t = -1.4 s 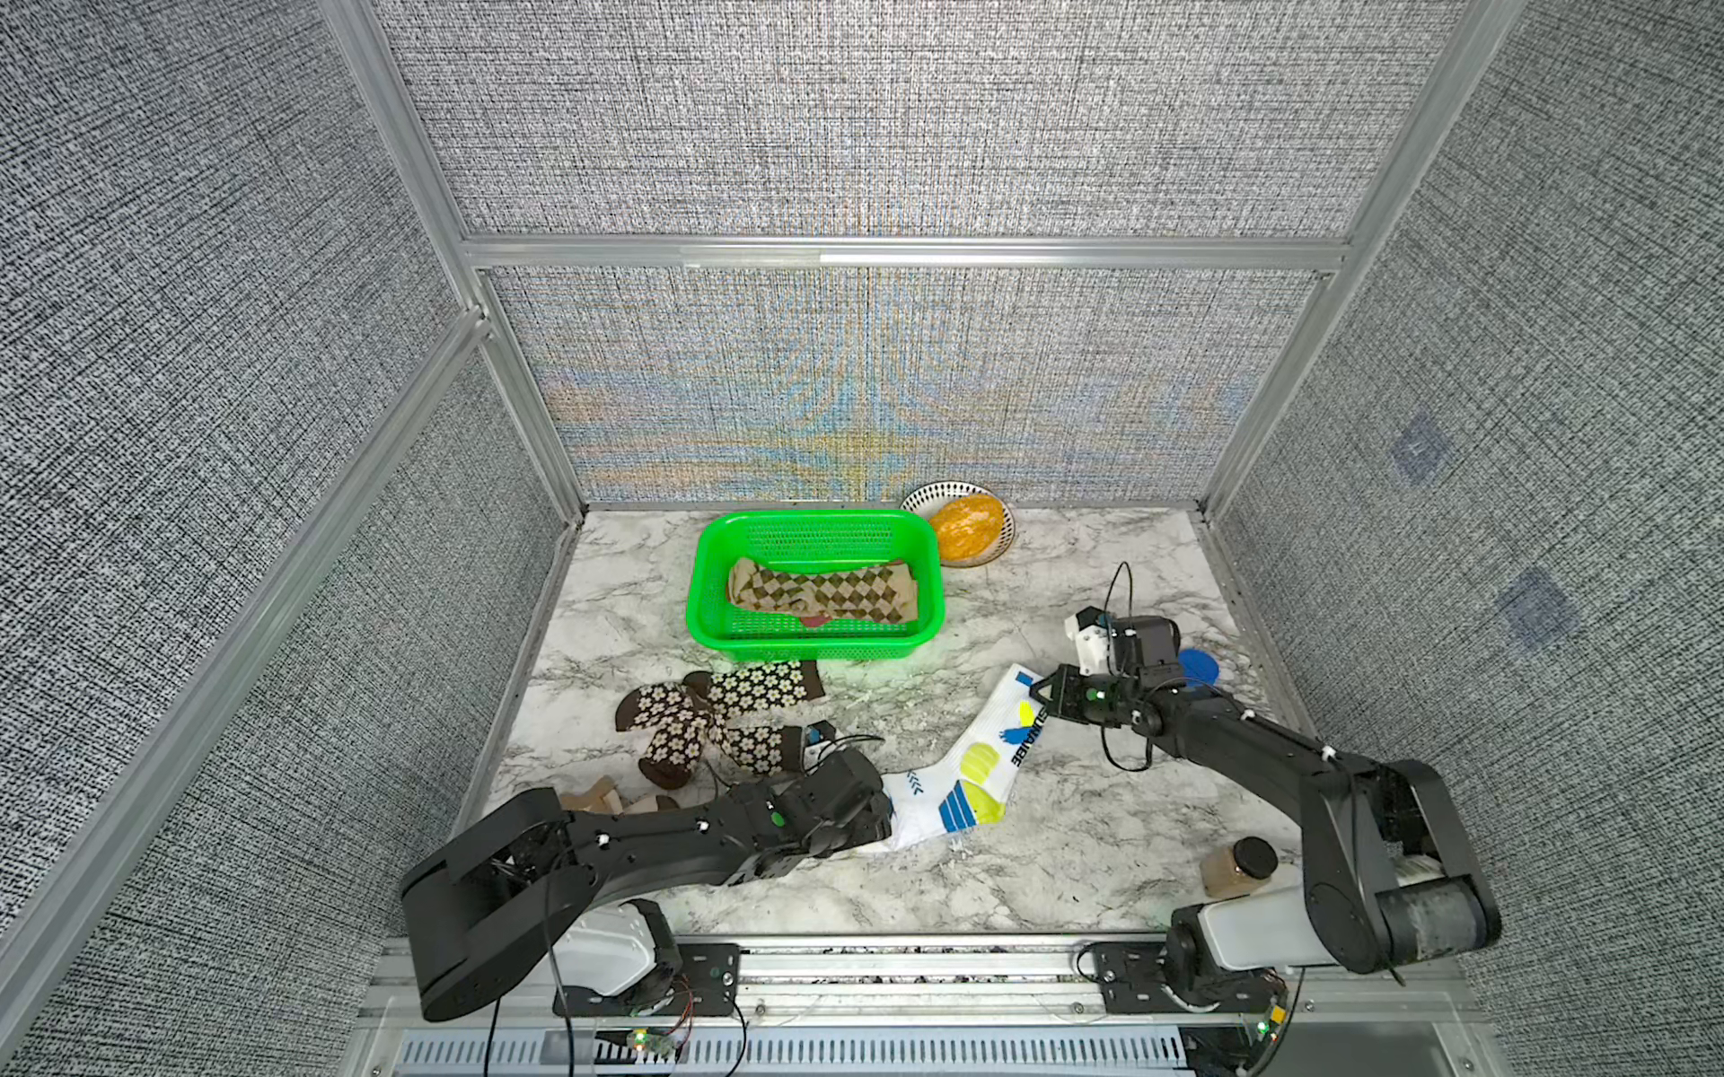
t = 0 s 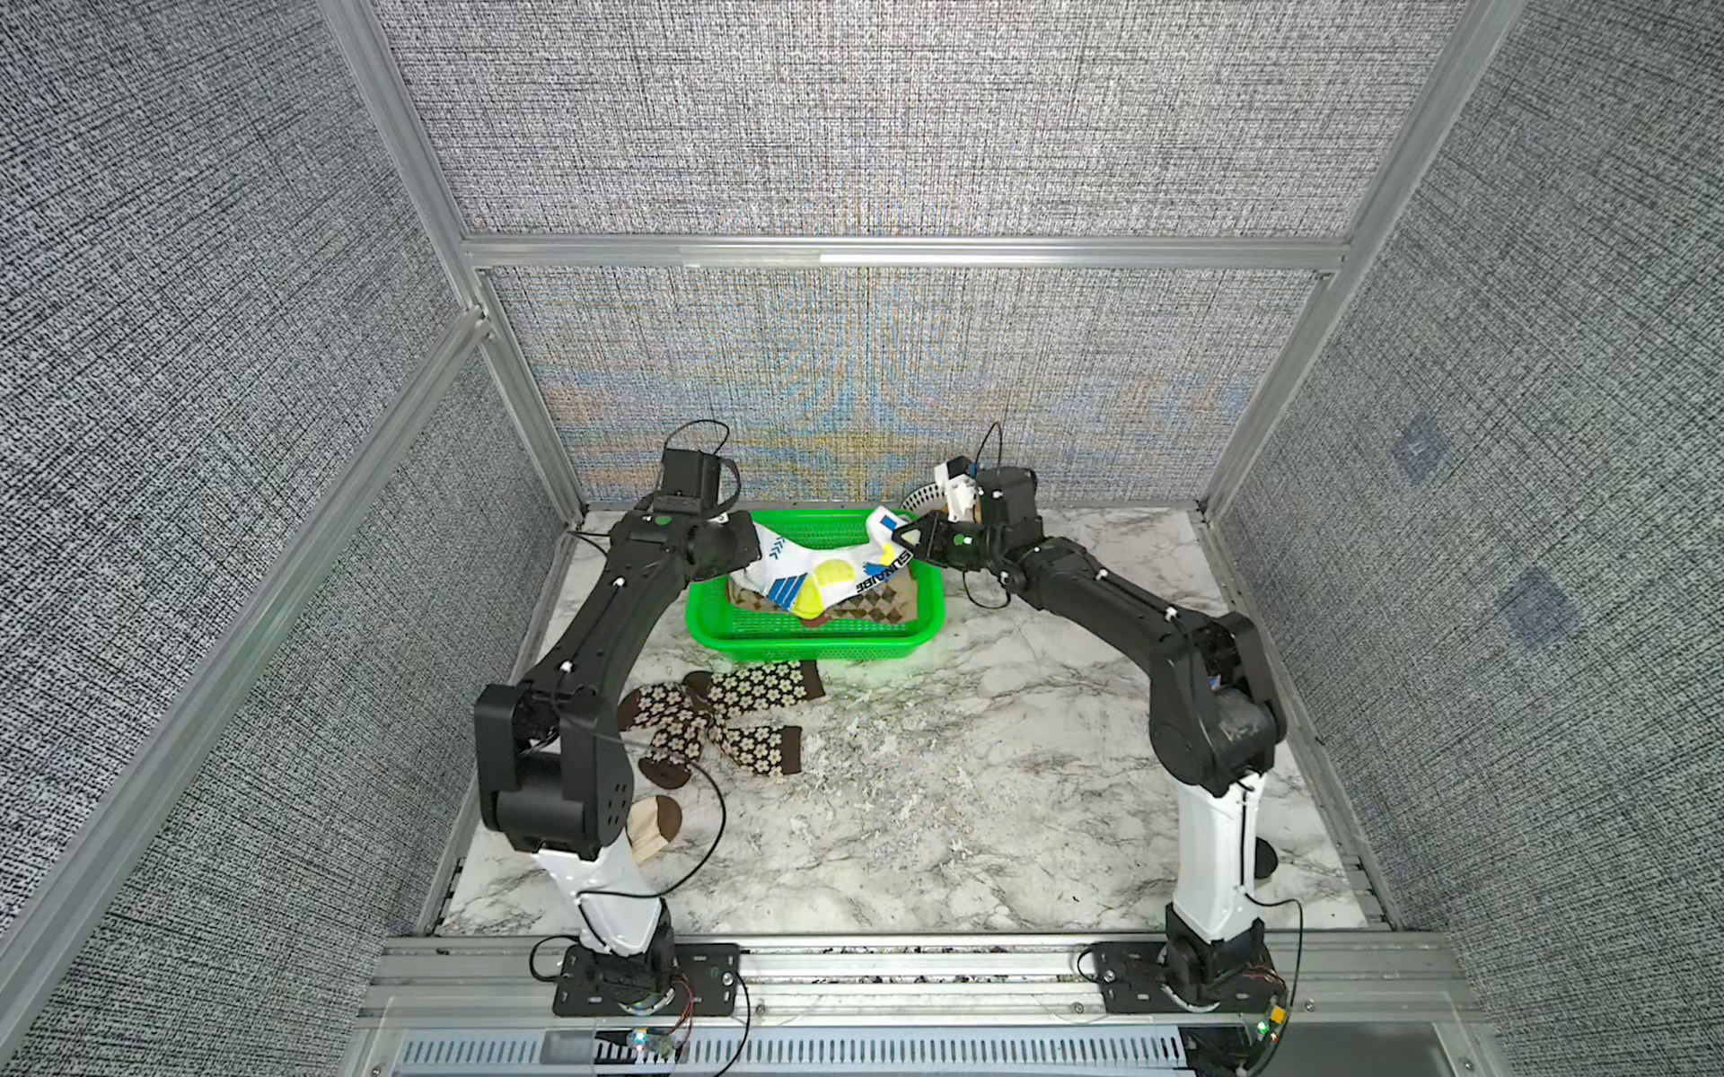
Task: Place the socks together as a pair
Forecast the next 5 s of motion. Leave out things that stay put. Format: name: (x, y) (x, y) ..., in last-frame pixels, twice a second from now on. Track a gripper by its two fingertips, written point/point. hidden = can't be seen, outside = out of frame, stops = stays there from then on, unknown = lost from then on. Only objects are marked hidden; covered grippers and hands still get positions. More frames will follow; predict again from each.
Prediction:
brown floral sock: (716, 746) (716, 746) (716, 746) (719, 746) (725, 746) (730, 746) (781, 725) (851, 714) (865, 708) (840, 735) (852, 760)
robot's left gripper: (740, 547)/(746, 546) (739, 560)/(766, 554) (677, 552)/(746, 533) (666, 685)/(735, 665) (657, 711)/(728, 690) (652, 720)/(724, 700) (665, 712)/(734, 694) (706, 729)/(769, 718) (710, 725)/(774, 715) (682, 717)/(752, 703) (687, 715)/(756, 700)
robot's right gripper: (897, 531)/(900, 532) (892, 526)/(913, 534) (878, 607)/(906, 604) (777, 733)/(806, 722) (765, 733)/(788, 721) (790, 734)/(793, 733) (841, 683)/(844, 682) (913, 675)/(915, 674) (882, 662)/(884, 661) (878, 708)/(879, 706) (857, 690)/(858, 689)

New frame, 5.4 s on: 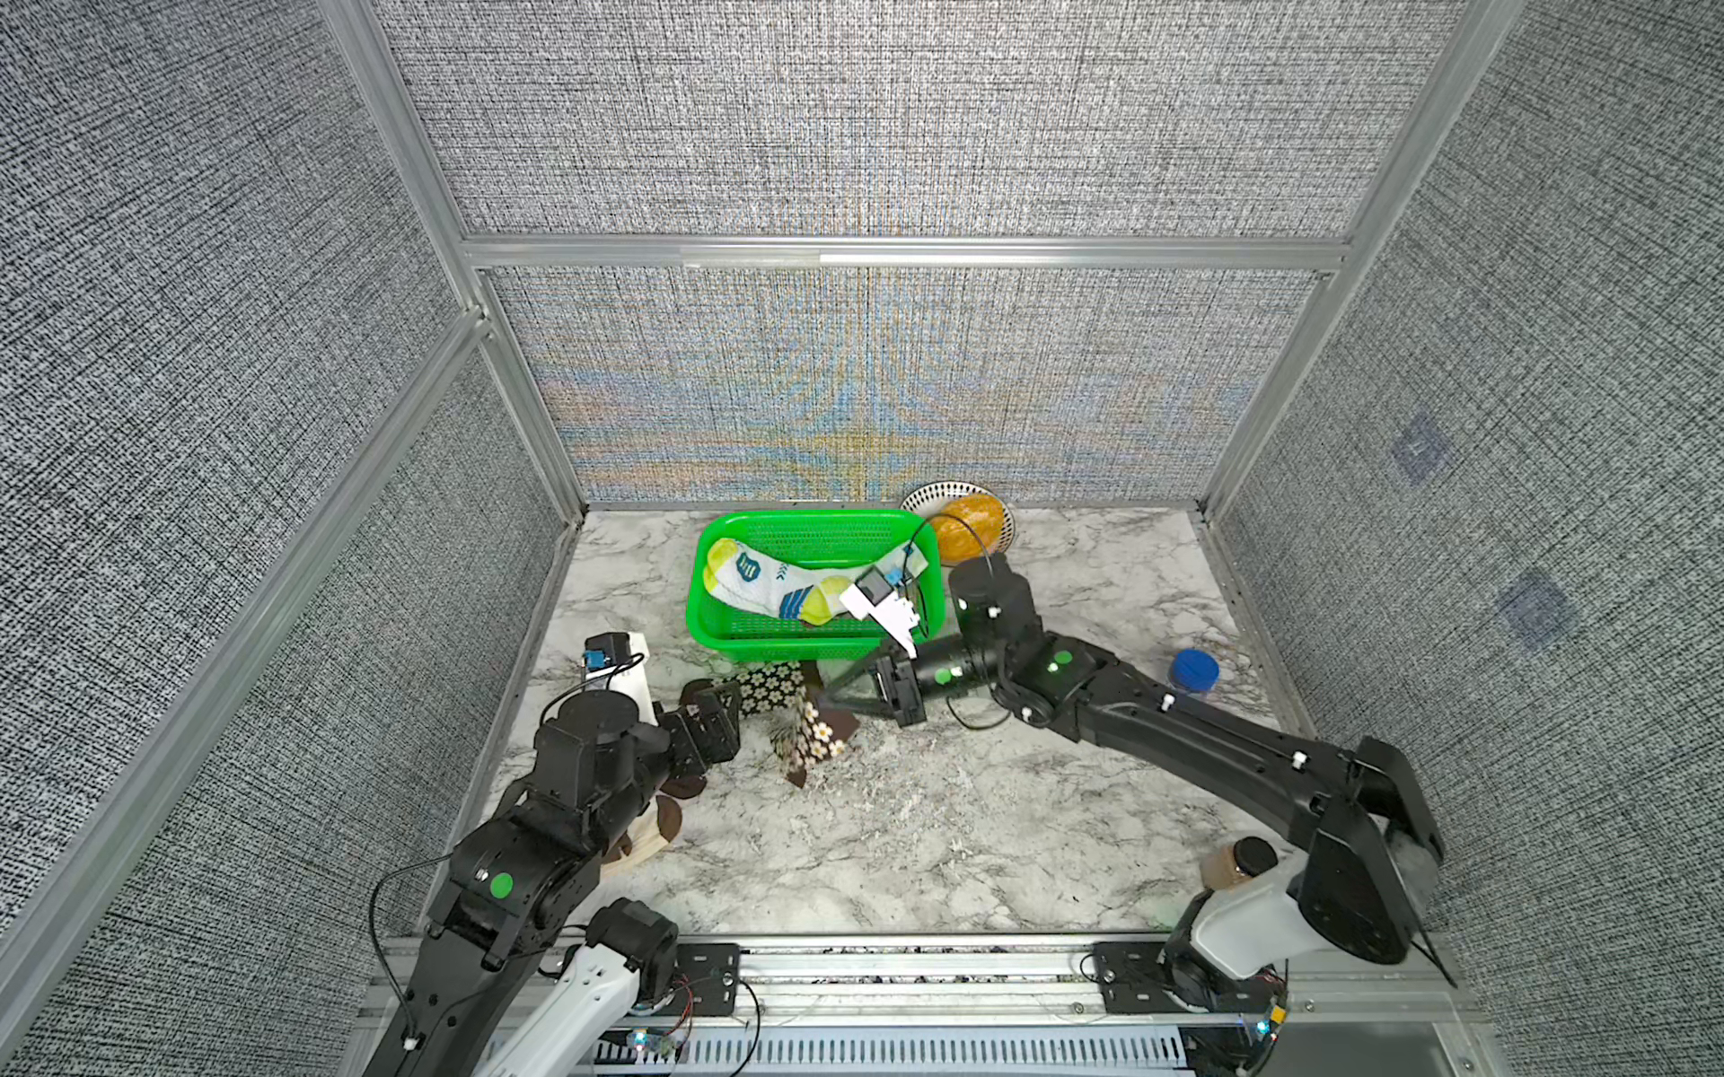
brown floral sock: (814, 740) (858, 763) (902, 786) stops
brown floral sock: (727, 692) (727, 692) (727, 692) (727, 692) (727, 692) (727, 692) (833, 734) (883, 761) (895, 776) (903, 790) (896, 792)
robot's left gripper: (663, 704)/(737, 687) (681, 720)/(753, 704) (696, 755)/(763, 733) (684, 770)/(737, 752) (691, 770)/(714, 764) (716, 763)/(719, 763) (798, 691)/(800, 691) (961, 713)/(963, 713) (891, 712)/(892, 712) (849, 746)/(850, 745) (817, 797)/(818, 796)
robot's right gripper: (819, 697)/(820, 696) (948, 758)/(949, 757) (984, 728)/(988, 728) (972, 711)/(1004, 702) (969, 708)/(999, 697) (969, 702)/(998, 691) (966, 689)/(995, 679) (1008, 665)/(1042, 659) (966, 724)/(997, 708) (951, 808)/(985, 791) (941, 793)/(963, 788)

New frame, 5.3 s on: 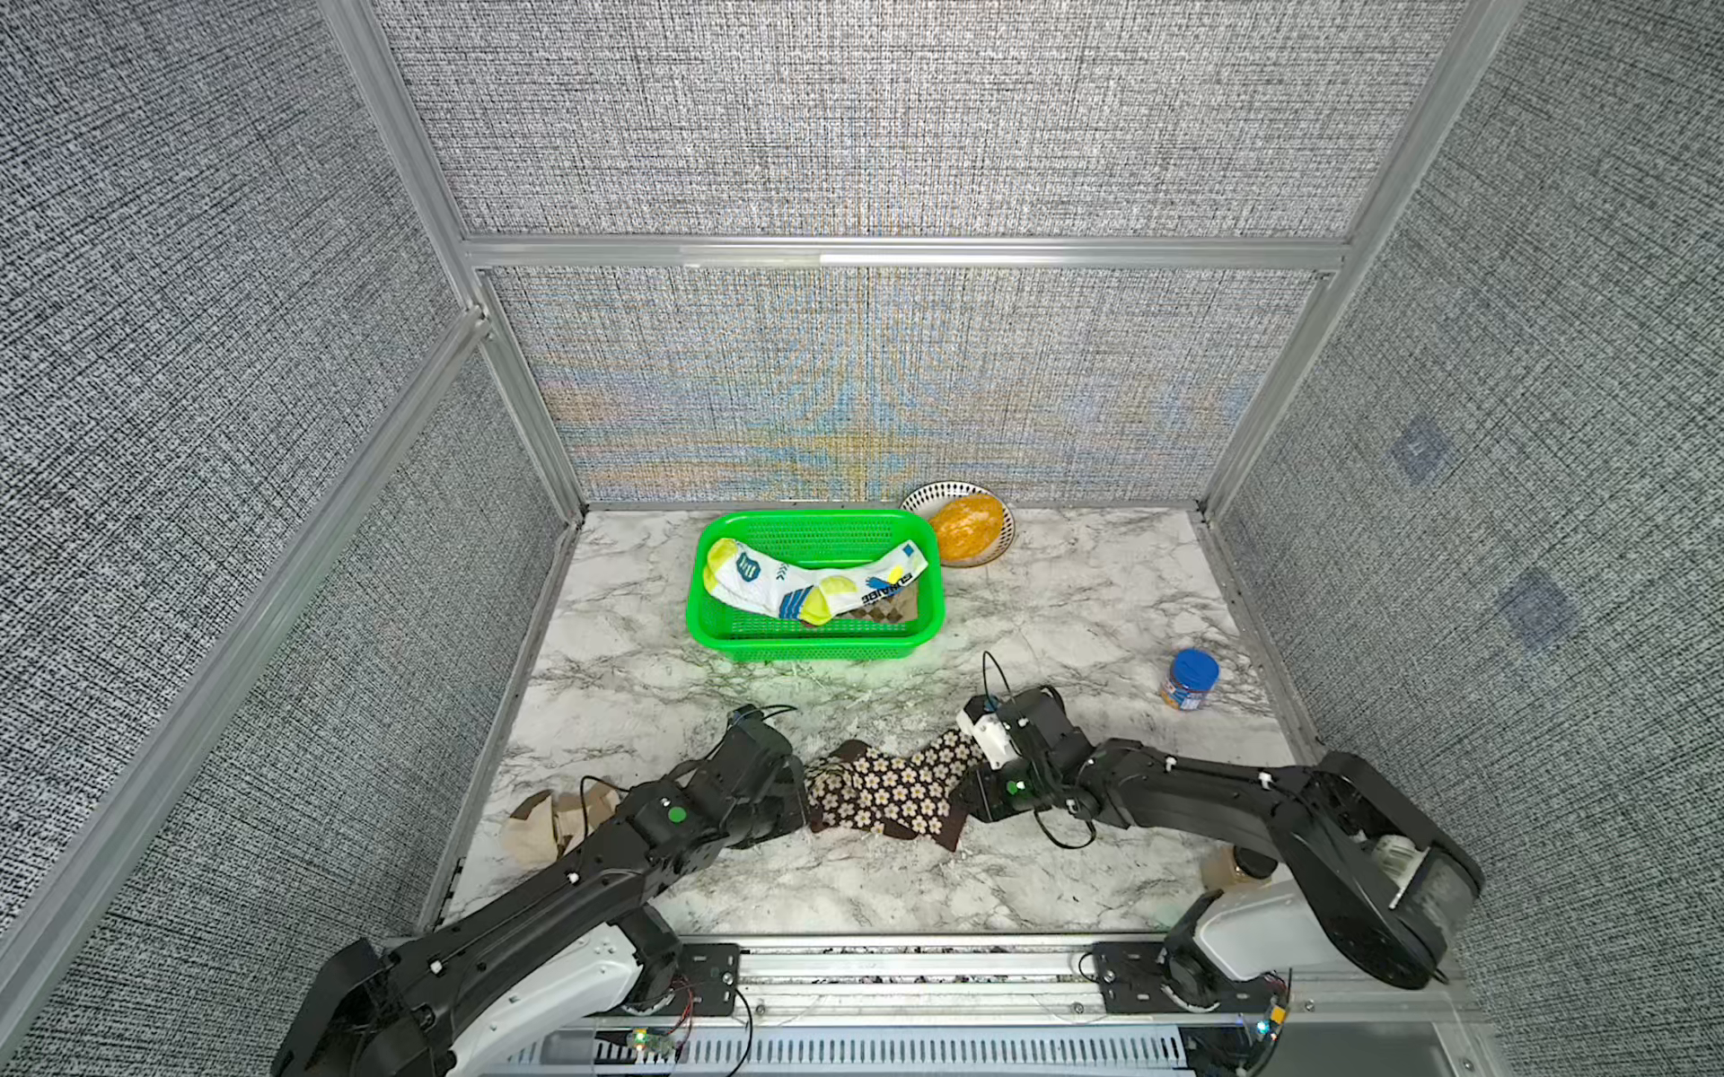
brown floral sock: (894, 792) (879, 774) (872, 722) (866, 668) (830, 747) (812, 765) (800, 759) (809, 801) (839, 850) (862, 848) (862, 848)
robot's left gripper: (803, 800)/(805, 799) (798, 771)/(800, 771) (798, 706)/(809, 708) (732, 721)/(803, 715) (676, 726)/(749, 716) (692, 747)/(763, 736) (676, 767)/(744, 754) (689, 785)/(756, 770) (743, 806)/(808, 788) (736, 852)/(796, 832) (753, 862)/(786, 853)
robot's right gripper: (950, 801)/(962, 798) (934, 757)/(936, 756) (939, 642)/(941, 641) (880, 601)/(881, 599) (834, 689)/(834, 687) (862, 714)/(863, 712) (752, 656)/(752, 654) (883, 807)/(883, 805) (946, 789)/(950, 767) (967, 752)/(1003, 705) (961, 788)/(987, 776)

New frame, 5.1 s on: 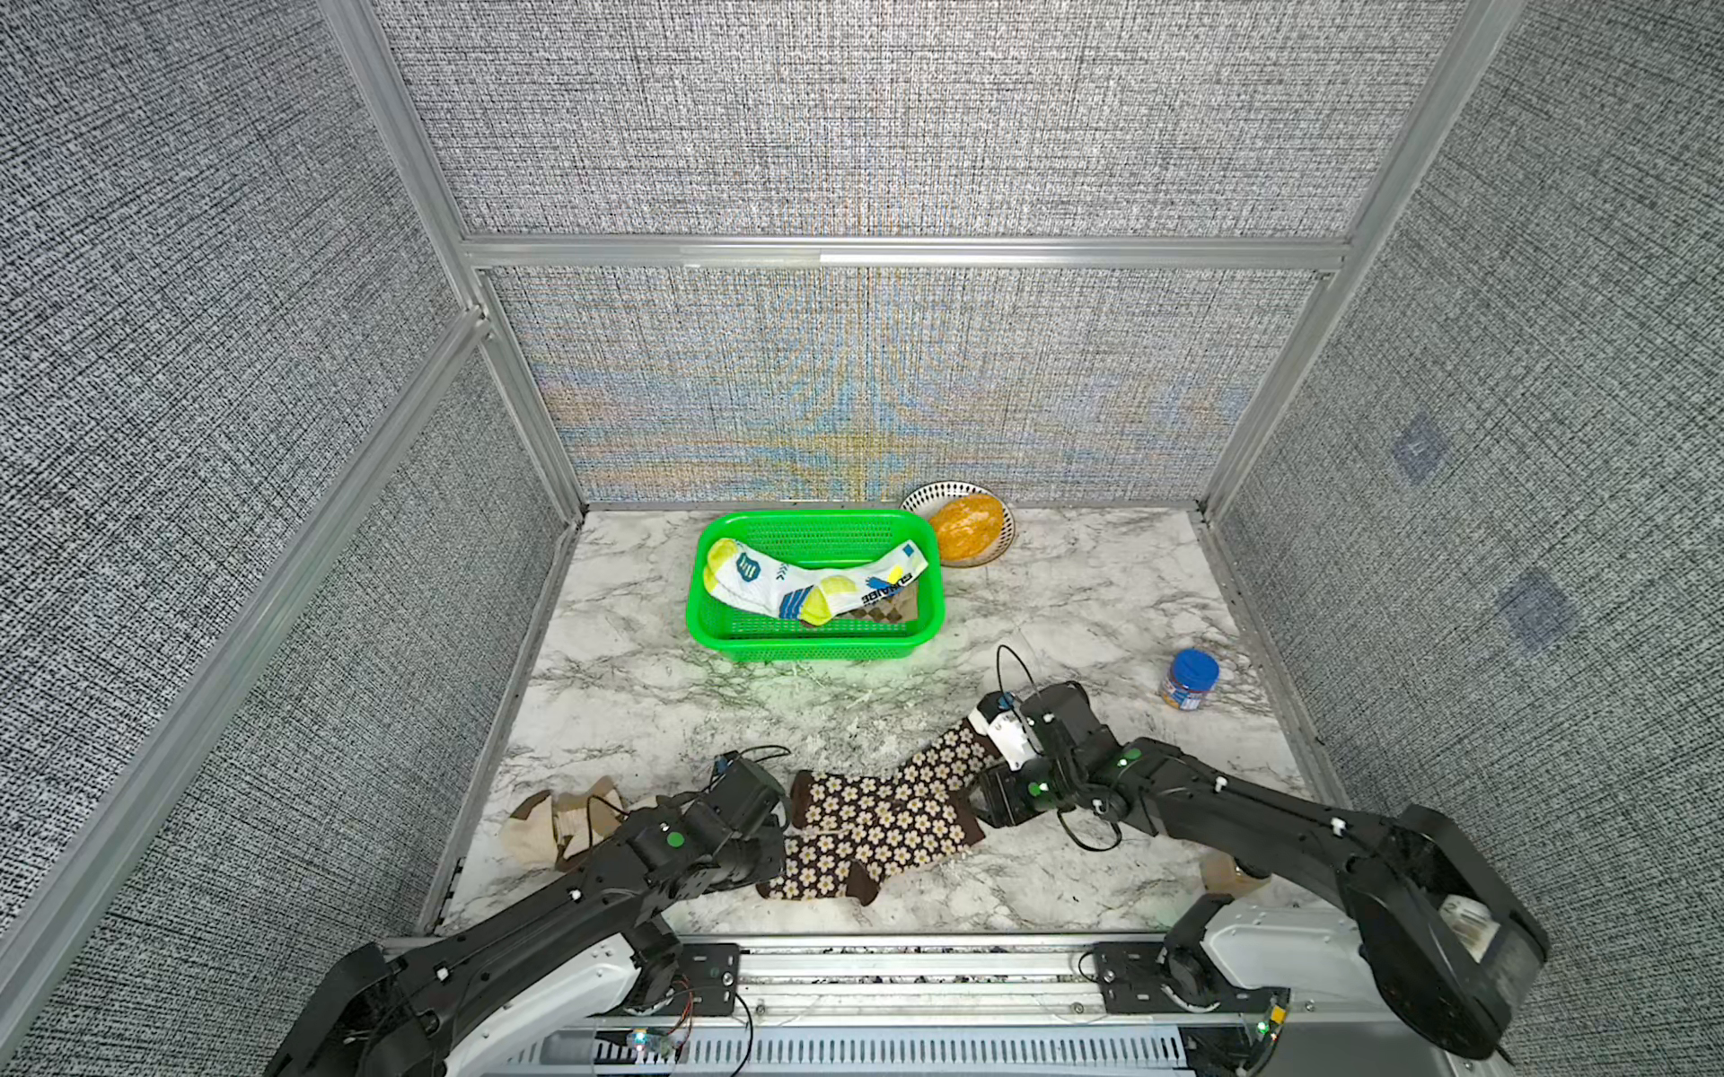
brown floral sock: (902, 786) (902, 786) (902, 786) (902, 786) (902, 786) (902, 786) (902, 786) (900, 795) (876, 676) (838, 583) (826, 576)
brown floral sock: (862, 848) (862, 848) (900, 792) (910, 773) (906, 780) (904, 785) (902, 786) (900, 793) (876, 672) (838, 578) (826, 574)
robot's left gripper: (760, 860)/(784, 853) (777, 853)/(782, 851) (806, 816)/(810, 815) (828, 781)/(832, 780) (808, 792)/(813, 792) (813, 790)/(818, 789) (774, 799)/(831, 791) (799, 801)/(823, 798) (798, 671)/(803, 670) (758, 553)/(762, 553) (735, 559)/(780, 551)
robot's right gripper: (958, 803)/(984, 792) (954, 826)/(960, 823) (970, 745)/(973, 744) (980, 724)/(982, 723) (987, 749)/(990, 748) (985, 743)/(990, 742) (979, 742)/(1011, 734) (970, 754)/(975, 753) (938, 642)/(941, 641) (893, 541)/(896, 541) (882, 535)/(904, 538)

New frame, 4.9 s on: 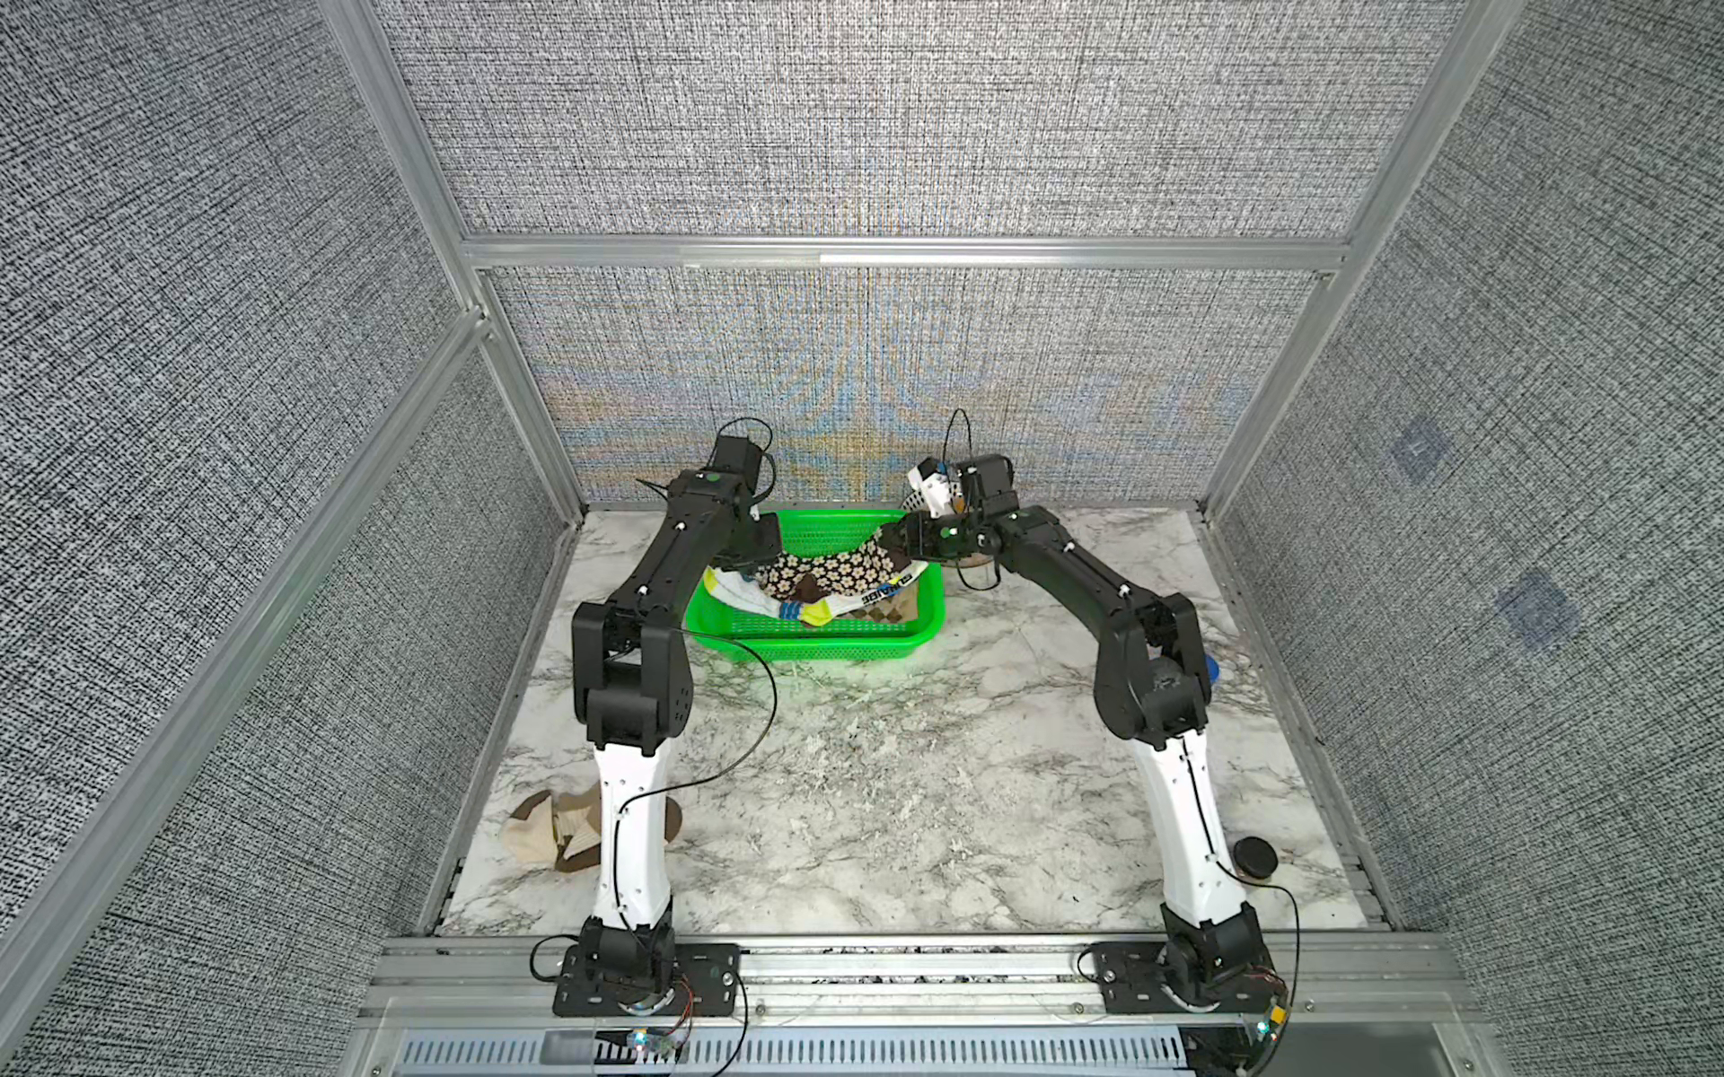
beige and brown sock: (609, 829) (609, 829) (609, 829) (609, 829) (630, 819) (717, 774) (750, 769) (852, 772) (926, 786) stops
beige and brown sock: (571, 819) (571, 819) (571, 819) (571, 819) (597, 811) (710, 780) (735, 775) (735, 775) hidden hidden (735, 775)
robot's left gripper: (747, 559)/(772, 555) (676, 574)/(745, 553) (638, 760)/(707, 725) (630, 838)/(690, 809) (677, 815)/(679, 814) (793, 707)/(796, 706) (818, 693)/(821, 692) (939, 763)/(942, 764) (1011, 767)/(1040, 771) (893, 764)/(967, 770) (705, 779)/(778, 755)
robot's right gripper: (881, 538)/(897, 540) (900, 537)/(931, 533) (904, 660)/(934, 646) (910, 676)/(937, 662) (914, 675)/(940, 661) (920, 683)/(948, 671) (923, 687)/(951, 677) (1000, 670)/(1033, 673) (1032, 672)/(1065, 680) (997, 687)/(1031, 688) (833, 794)/(870, 763)

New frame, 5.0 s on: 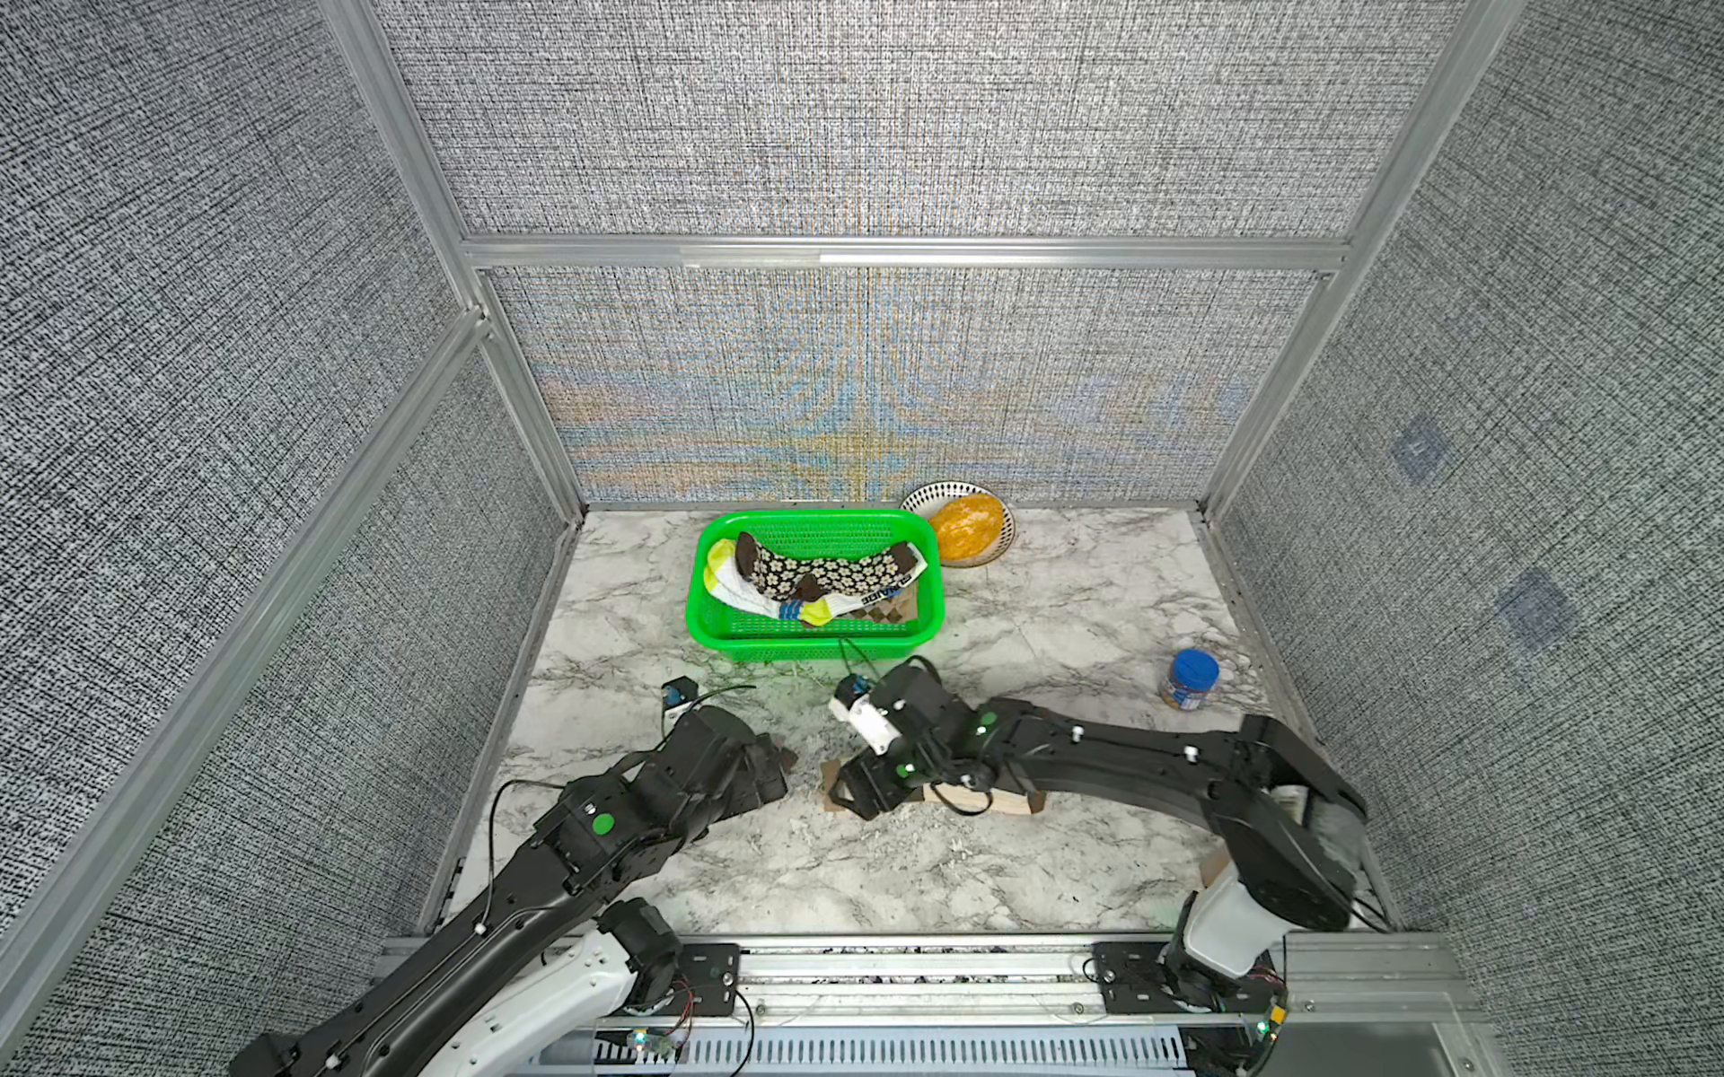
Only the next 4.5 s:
beige and brown sock: (935, 786) (935, 786) (932, 778) (913, 802) (900, 817) (853, 771) (786, 740) (873, 792) (916, 819) (916, 819)
robot's left gripper: (705, 779)/(778, 755) (671, 792)/(747, 768) (659, 790)/(736, 767) (647, 770)/(723, 747) (704, 762)/(776, 744) (710, 749)/(779, 731) (651, 762)/(724, 739) (754, 761)/(821, 748) (798, 771)/(863, 763) (800, 771)/(846, 767)
robot's right gripper: (833, 794)/(870, 763) (819, 804)/(854, 772) (831, 717)/(834, 714) (792, 747)/(793, 743) (906, 816)/(906, 812) (822, 686)/(822, 681) (807, 755)/(806, 750) (936, 836)/(932, 817) (962, 836)/(966, 763) (928, 777)/(957, 717)

